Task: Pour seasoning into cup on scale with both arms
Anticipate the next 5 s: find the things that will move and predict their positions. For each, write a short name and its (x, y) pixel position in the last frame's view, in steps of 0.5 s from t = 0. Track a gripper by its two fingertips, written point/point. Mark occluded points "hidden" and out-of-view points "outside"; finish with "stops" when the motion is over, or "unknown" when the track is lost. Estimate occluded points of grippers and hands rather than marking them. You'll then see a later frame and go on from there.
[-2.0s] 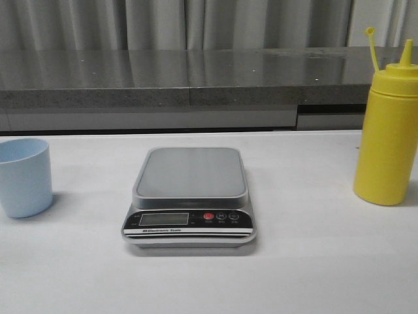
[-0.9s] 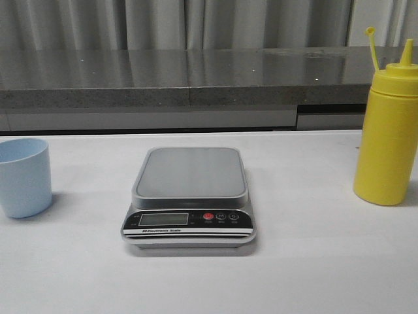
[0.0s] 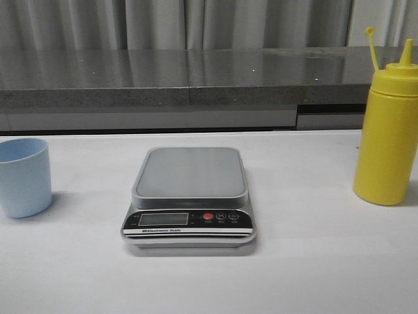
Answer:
light blue cup: (22, 178) (22, 178) (22, 177) (22, 177) (29, 158) (46, 111) (121, 69) (177, 96) (186, 136) (187, 143) (187, 143)
robot's left gripper: outside outside outside outside/(6, 160) outside (3, 126)/(5, 126) (96, 14)/(98, 13) (169, 76)/(171, 76) (179, 101)/(184, 102) (175, 95)/(194, 101) (168, 33)/(179, 35)

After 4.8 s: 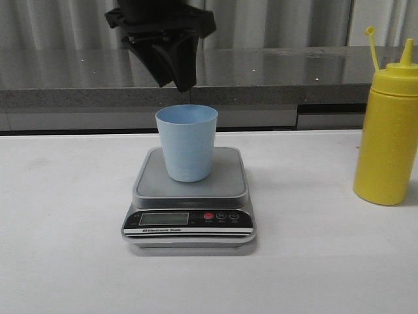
robot's left gripper: (171, 66)/(190, 71) outside outside outside stops
robot's right gripper: outside outside outside outside outside outside outside outside outside outside (405, 129)/outside

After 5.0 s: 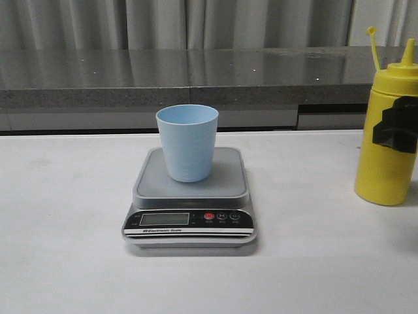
yellow squeeze bottle: (390, 131) (391, 130) (392, 130) (391, 126) (385, 114) (374, 83) (356, 54) (322, 48) (283, 50) (276, 44) (291, 35)
robot's right gripper: (405, 129)/outside (385, 140)/outside (382, 140)/outside (385, 140)/outside (370, 125)/(409, 125) (380, 101)/(415, 83) (346, 81)/(364, 43) (329, 63)/(338, 22) (292, 65)/(280, 24) (289, 58)/(269, 21) (287, 60)/(265, 23)

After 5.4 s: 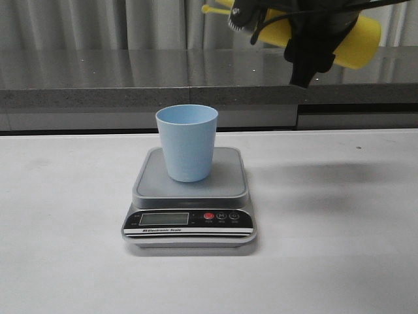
yellow squeeze bottle: (302, 27) (313, 46) (328, 50) (352, 56) (377, 72) (397, 90) (401, 118) (404, 136) stops
robot's right gripper: (308, 46)/(324, 2) (304, 71)/(340, 48) (330, 71)/(367, 55) (342, 76)/(381, 68) (347, 89)/(383, 81) (387, 104)/outside (387, 129)/outside (390, 126)/outside (414, 135)/outside outside outside

